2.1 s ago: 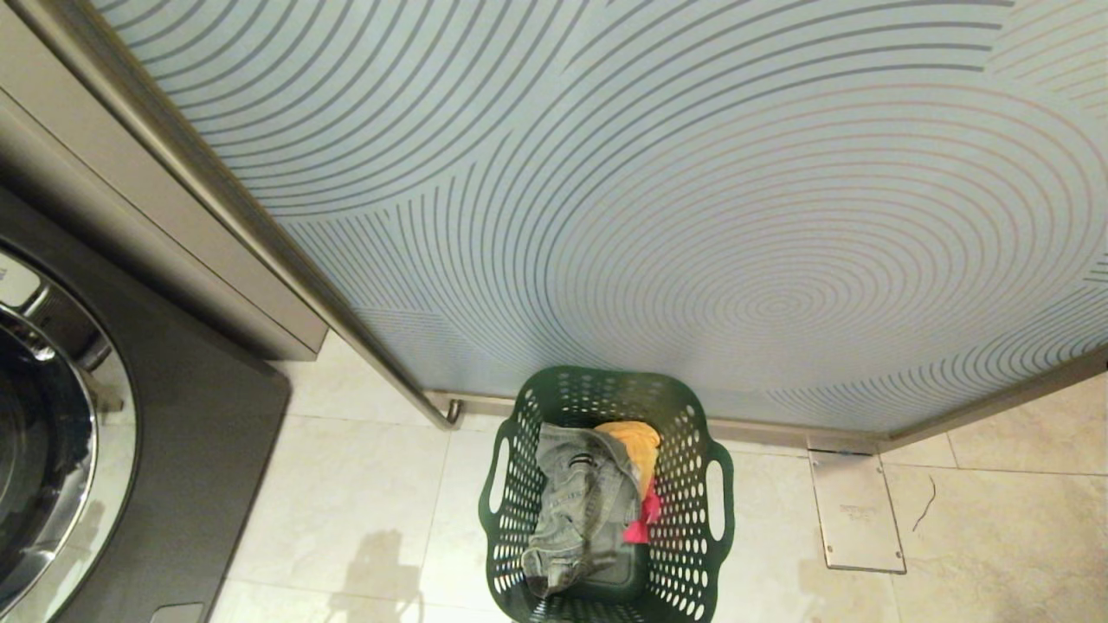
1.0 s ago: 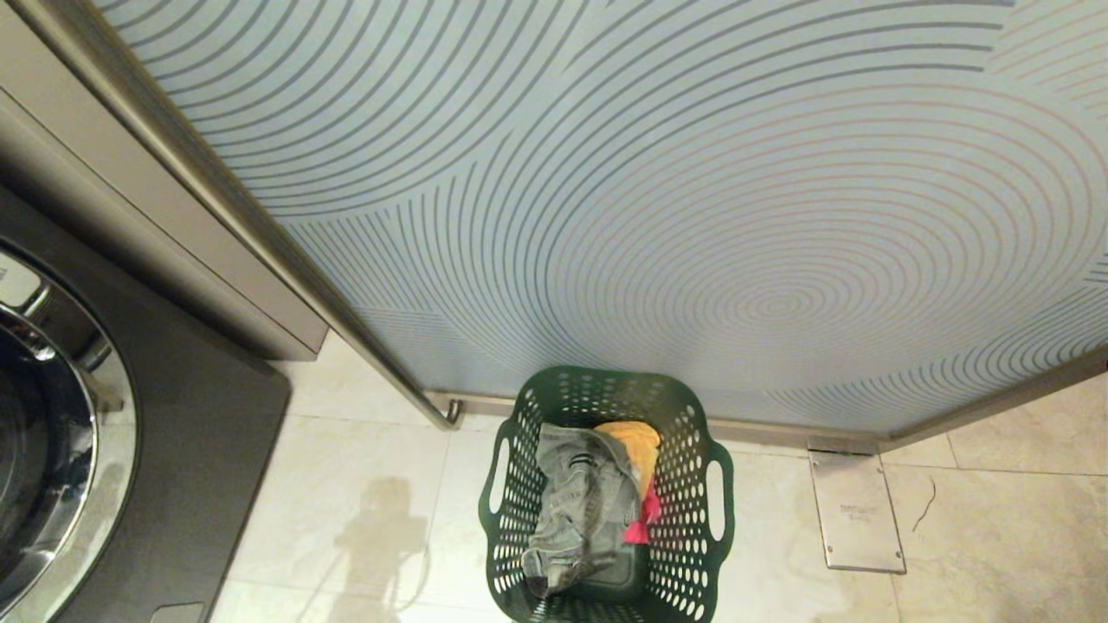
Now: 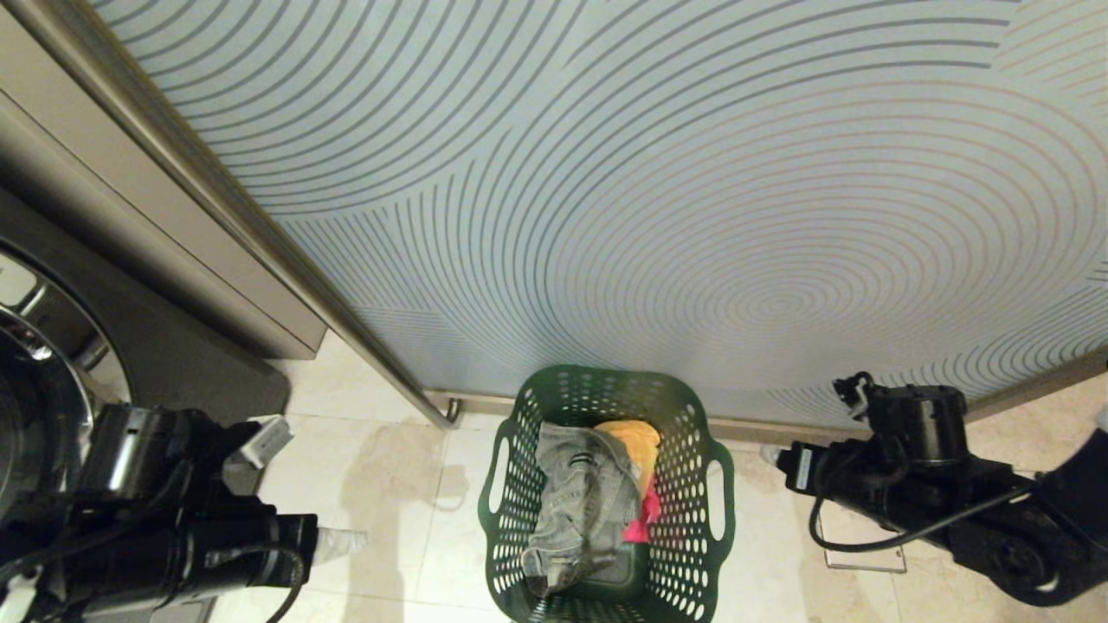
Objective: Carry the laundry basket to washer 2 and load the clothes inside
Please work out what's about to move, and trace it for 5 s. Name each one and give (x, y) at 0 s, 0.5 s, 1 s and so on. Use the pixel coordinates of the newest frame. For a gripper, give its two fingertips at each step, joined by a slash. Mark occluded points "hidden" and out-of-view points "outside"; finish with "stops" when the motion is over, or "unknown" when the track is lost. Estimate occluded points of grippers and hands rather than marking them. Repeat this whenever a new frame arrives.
green perforated laundry basket with clothes: (604, 500) (604, 500) (604, 500) (604, 500) (604, 500) (604, 500) (607, 500) (611, 500) (616, 500) (623, 501) (629, 502)
robot's left gripper: (315, 536)/(363, 538) (339, 535)/(403, 536) (380, 554)/(445, 558) (436, 542)/(500, 546) (456, 483)/(519, 496) (463, 486)/(522, 501) (489, 505)/(547, 520) (522, 508)/(579, 516) (538, 517)/(596, 526) (543, 524)/(602, 535) (548, 530)/(608, 542)
robot's right gripper: (767, 451)/(806, 459) (680, 456)/(734, 465) (645, 469)/(704, 478) (646, 487)/(710, 497) (644, 488)/(709, 498) (648, 496)/(715, 507) (648, 496)/(714, 507) (645, 492)/(709, 504) (647, 491)/(711, 503) (650, 498)/(715, 510) (652, 498)/(717, 511)

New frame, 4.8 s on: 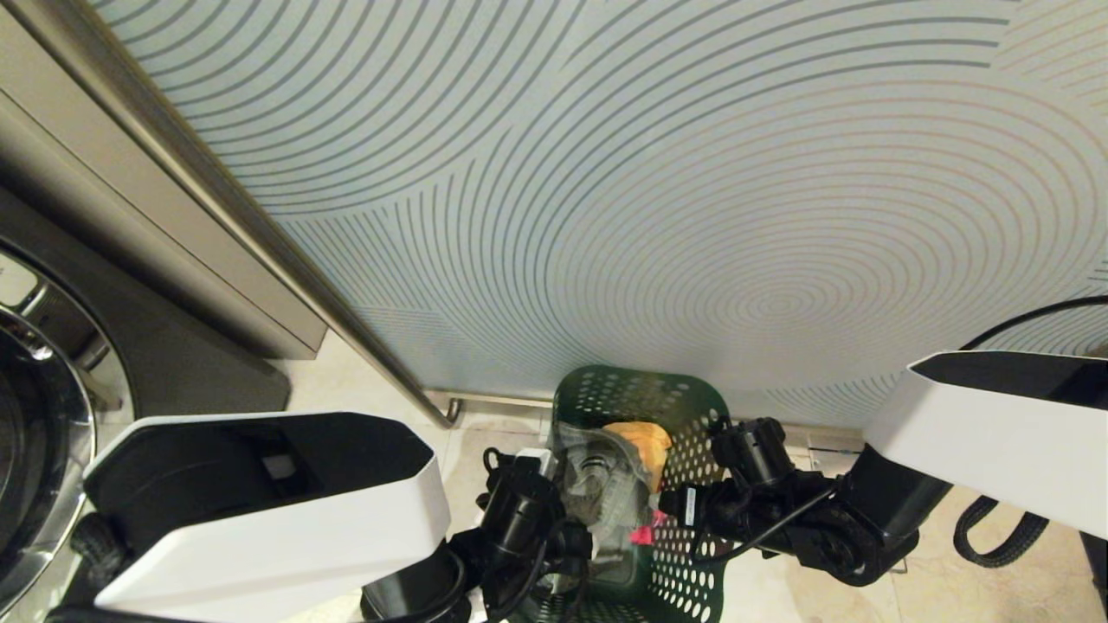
green perforated laundry basket with clothes: (628, 502) (630, 502) (626, 501) (629, 498) (635, 496) (641, 492) (641, 491) (641, 494) (642, 511) (652, 538) (662, 553)
robot's left gripper: (548, 529)/(608, 542) (555, 529)/(604, 538) (578, 532)/(584, 533) (585, 530)/(590, 531) (578, 523)/(583, 523) (567, 519)/(573, 519) (572, 521)/(578, 521) (562, 530)/(568, 531) (557, 539)/(563, 540) (562, 543)/(569, 544) (573, 551)/(579, 553)
robot's right gripper: (652, 499)/(717, 511) (659, 499)/(711, 509) (683, 504)/(688, 505) (683, 494)/(688, 495) (698, 476)/(704, 477) (710, 467)/(716, 468) (712, 465)/(718, 466) (709, 461)/(716, 463) (711, 466)/(717, 467) (718, 473)/(725, 474) (726, 477)/(733, 477)

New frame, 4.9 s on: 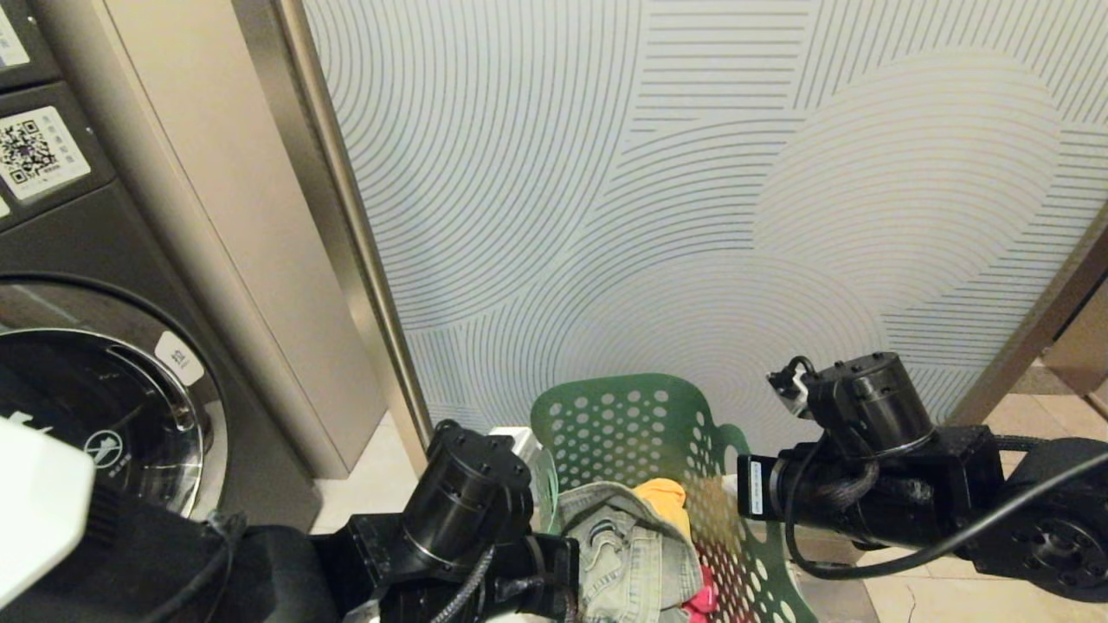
green perforated laundry basket with clothes: (661, 552) (665, 557) (672, 561) (669, 561) (673, 564) (672, 564) (672, 565) (673, 568) (675, 570) (674, 565) (677, 581)
robot's left gripper: (571, 551)/(578, 552) (586, 557)/(592, 559) (597, 563)/(604, 565) stops

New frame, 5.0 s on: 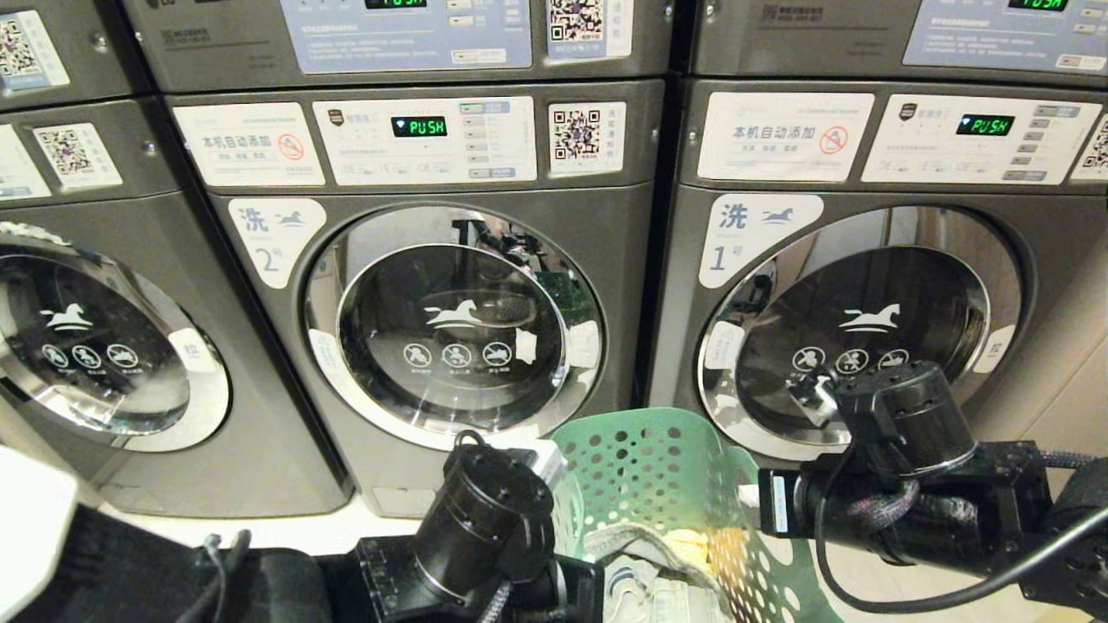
green perforated laundry basket with clothes: (677, 581) (689, 570) (705, 559) (729, 540) (751, 521) (763, 503) (764, 492) (762, 487) (754, 488) (746, 487) (733, 481)
robot's left gripper: (598, 570)/(604, 572) (597, 569)/(604, 571) (628, 555)/(635, 557) (665, 534)/(672, 536) (689, 520)/(696, 522) (713, 513)/(720, 514) (721, 511)/(727, 513) (718, 523)/(724, 525) (706, 521)/(712, 523) (698, 514)/(704, 516) (672, 503)/(714, 512)
robot's right gripper: (742, 486)/(748, 486) (744, 479)/(750, 479) (766, 467)/(773, 467) (794, 450)/(800, 451) (809, 442)/(815, 443) (821, 430)/(827, 431) (816, 432)/(823, 433) (815, 442)/(821, 443) (806, 453)/(812, 454) stops

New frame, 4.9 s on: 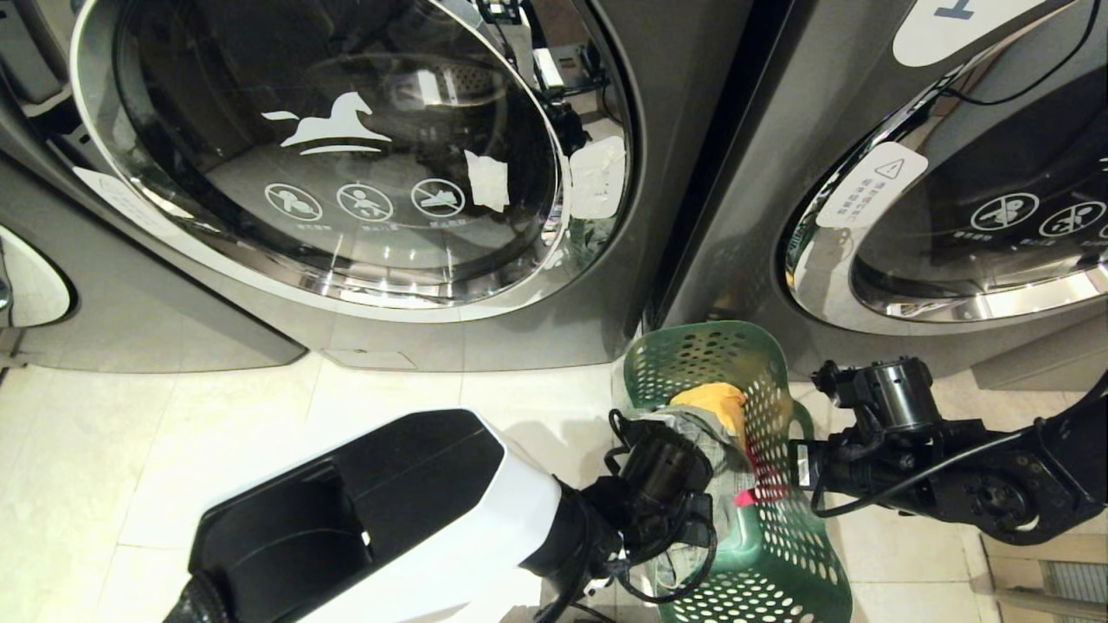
green perforated laundry basket with clothes: (732, 481) (735, 484) (737, 487) (741, 490) (765, 489) (784, 489) stops
robot's left gripper: (676, 503)/(713, 511) (618, 493)/(677, 508) (600, 480)/(663, 493) (635, 470)/(700, 485) (644, 471)/(712, 486) (628, 466)/(694, 480) (619, 454)/(686, 466) (629, 417)/(702, 426) (612, 380)/(694, 387) (519, 349)/(572, 350) (266, 393)/(270, 392)
robot's right gripper: (799, 457)/(805, 457) (799, 462)/(805, 463) (804, 466)/(810, 466) (834, 462)/(840, 462) (873, 451)/(879, 451) (891, 455)/(897, 455) (875, 466)/(919, 463) (857, 457)/(928, 453) (874, 437)/(929, 434) (935, 460)/(938, 460) (1048, 498)/(1053, 498)

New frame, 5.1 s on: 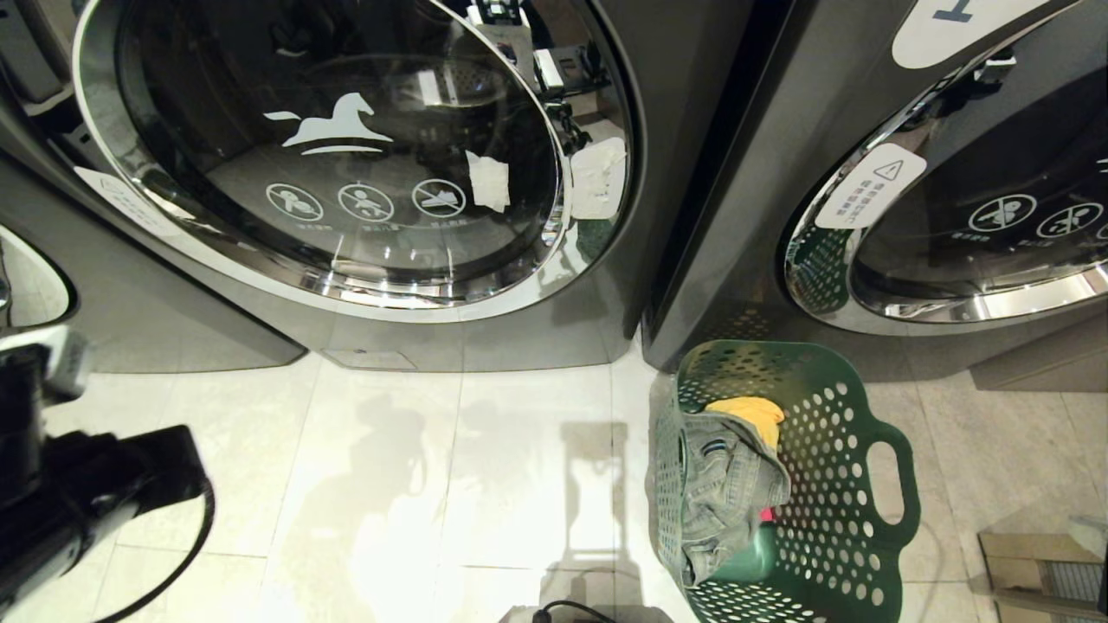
green perforated laundry basket with clothes: (779, 493) (779, 493) (779, 493) (779, 493) (779, 493) (779, 493) (779, 493) (775, 498) (762, 516) (755, 533) (750, 549)
robot's left gripper: (182, 438)/(187, 437) (70, 615)/(75, 614) outside stops
robot's right gripper: (1078, 520)/(1083, 520) outside outside outside outside stops

